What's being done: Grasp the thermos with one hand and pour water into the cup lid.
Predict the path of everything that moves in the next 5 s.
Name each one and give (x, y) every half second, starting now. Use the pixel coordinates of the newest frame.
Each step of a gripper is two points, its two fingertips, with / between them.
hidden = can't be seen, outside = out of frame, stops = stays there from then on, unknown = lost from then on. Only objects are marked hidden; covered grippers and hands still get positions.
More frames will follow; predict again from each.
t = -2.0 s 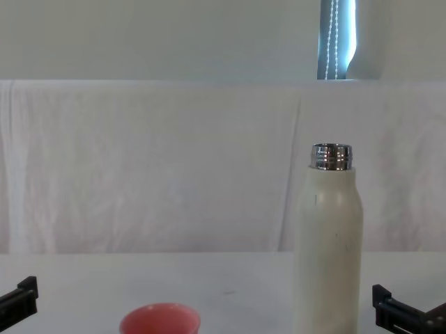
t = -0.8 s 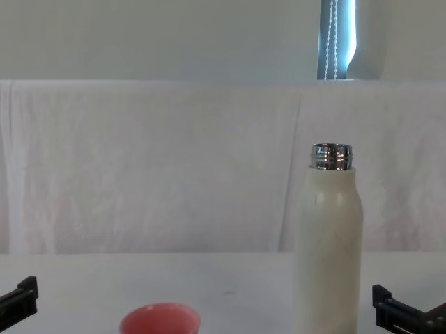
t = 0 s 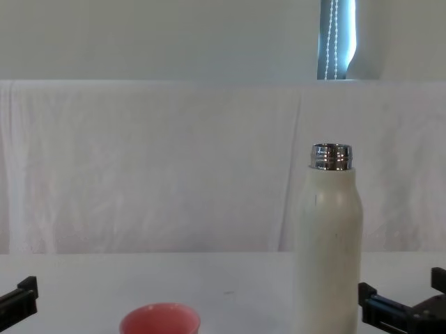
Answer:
cream thermos bottle: (329, 249) (329, 249) (329, 249) (329, 249) (327, 249) (328, 249) (330, 248) (327, 248) (324, 246) (325, 239) (327, 232)
robot's right gripper: (359, 278)/(429, 267) (320, 275)/(385, 268) (306, 268)/(368, 262) (304, 261)/(364, 257) (303, 256)/(362, 253) (300, 261)/(356, 253) (302, 259)/(357, 251) (296, 254)/(350, 247) (289, 252)/(343, 246) (289, 252)/(340, 246) (293, 229)/(346, 219)

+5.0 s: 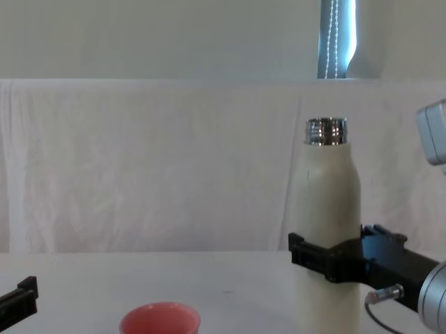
cream thermos bottle: (327, 232) (322, 225) (317, 219) (307, 225) (298, 235) (294, 243) (291, 252) (287, 259) stops
robot's right gripper: (293, 229)/(346, 219) (292, 226)/(346, 194) (286, 240)/(335, 197) (280, 252)/(324, 199) (278, 264)/(316, 206) (278, 275)/(311, 214) (276, 284)/(304, 221) (270, 292)/(291, 227) (269, 296)/(287, 229) (270, 292)/(284, 226) (272, 290)/(284, 224)

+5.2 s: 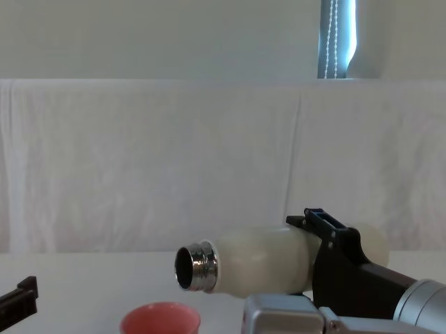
cream thermos bottle: (285, 260) (286, 258) (285, 253) (285, 253) (284, 253) (283, 253) (283, 250) (285, 245) (286, 237) (283, 223) (286, 213)
robot's right gripper: (273, 291)/(284, 226) (274, 289)/(283, 224) (274, 284)/(282, 218) (274, 282)/(281, 216) (275, 282)/(282, 216) (274, 284)/(280, 219) (273, 284)/(279, 218) (272, 274)/(285, 208) (272, 271)/(287, 205) (266, 253)/(295, 190) (266, 244)/(302, 186)

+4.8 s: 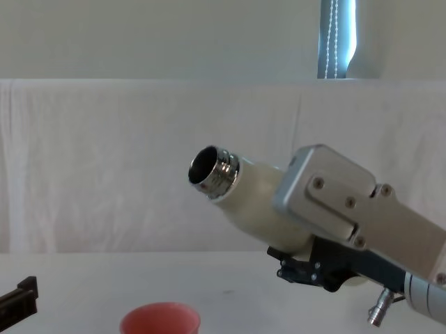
cream thermos bottle: (282, 216) (292, 209) (303, 207) (315, 211) (325, 223) (333, 225) (333, 231) (329, 235) (321, 238) (311, 240) (311, 242)
robot's right gripper: (265, 247)/(299, 187) (270, 240)/(310, 185) (274, 233)/(318, 184) (281, 230)/(329, 191) (289, 233)/(341, 205) (297, 228)/(350, 212) (297, 233)/(350, 224) (296, 236)/(349, 228) (285, 237)/(337, 227) (276, 244)/(327, 234) (277, 249)/(328, 238)

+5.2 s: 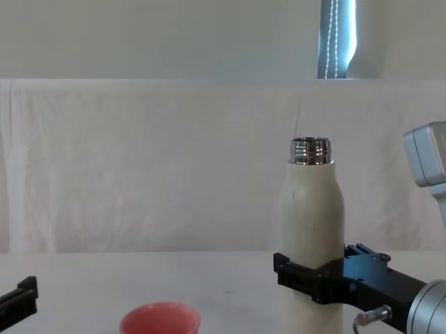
cream thermos bottle: (311, 244) (316, 246) (320, 247) (324, 247) (329, 247) stops
robot's right gripper: (278, 250)/(329, 240) (283, 253)/(334, 244) (288, 253)/(339, 246) (290, 252)/(344, 245) (295, 250)/(349, 243) (296, 250)/(350, 242) (299, 251)/(354, 242) (302, 253)/(358, 244) (306, 257)/(364, 248) (321, 253)/(379, 245) (350, 256)/(412, 248)

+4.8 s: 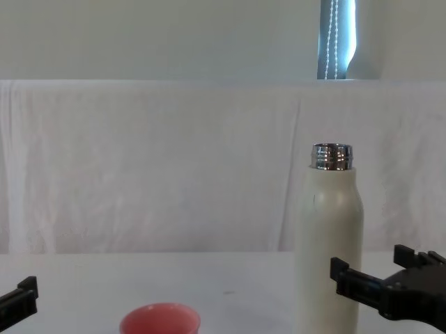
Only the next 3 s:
robot's right gripper: (335, 254)/(395, 245) (379, 264)/(444, 256) (394, 276)/outside (401, 285)/outside (398, 288)/outside stops

